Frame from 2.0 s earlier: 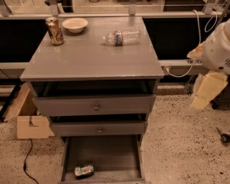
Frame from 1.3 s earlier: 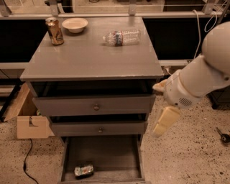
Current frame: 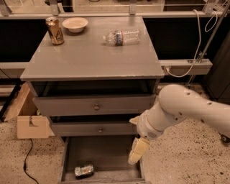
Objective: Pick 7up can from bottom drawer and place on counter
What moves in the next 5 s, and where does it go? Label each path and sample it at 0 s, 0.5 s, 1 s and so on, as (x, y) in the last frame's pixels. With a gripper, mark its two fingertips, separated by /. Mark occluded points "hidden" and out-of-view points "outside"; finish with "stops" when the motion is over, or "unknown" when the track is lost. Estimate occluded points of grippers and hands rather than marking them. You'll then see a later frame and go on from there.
robot gripper: (130, 121)/(131, 163) (123, 128)/(123, 167) (117, 135)/(115, 171) (111, 140)/(109, 173) (108, 142)/(106, 173) (104, 143)/(103, 172) (100, 144)/(98, 172) (95, 146)/(95, 174) (91, 147)/(92, 175) (88, 149)/(89, 176) (84, 152)/(87, 179)

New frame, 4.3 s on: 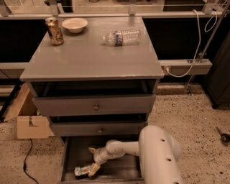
silver and green 7up can: (84, 171) (84, 171) (83, 170) (83, 168) (84, 167) (96, 159) (105, 153) (107, 151) (110, 149) (115, 147) (120, 145)
robot gripper: (89, 148)/(89, 176) (85, 151)/(87, 178) (83, 156)/(85, 176) (83, 160)/(84, 173) (85, 160)/(86, 172) (96, 151)/(98, 165) (105, 146)/(107, 159) (107, 143)/(109, 158) (110, 141)/(111, 156) (115, 138)/(117, 155) (120, 135)/(123, 155)

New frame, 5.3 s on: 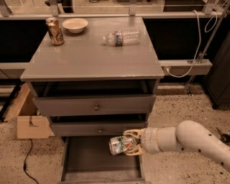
silver and green 7up can: (123, 144) (130, 126) (136, 100) (132, 79) (128, 66) (123, 58) (116, 47) (114, 46) stops
robot gripper: (124, 133)/(127, 154) (130, 115)/(133, 136) (137, 88)/(139, 110) (133, 68)/(135, 89) (129, 55)/(131, 76) (124, 47)/(127, 67) (117, 36)/(120, 56) (116, 37)/(115, 53) (114, 38)/(112, 54) stops

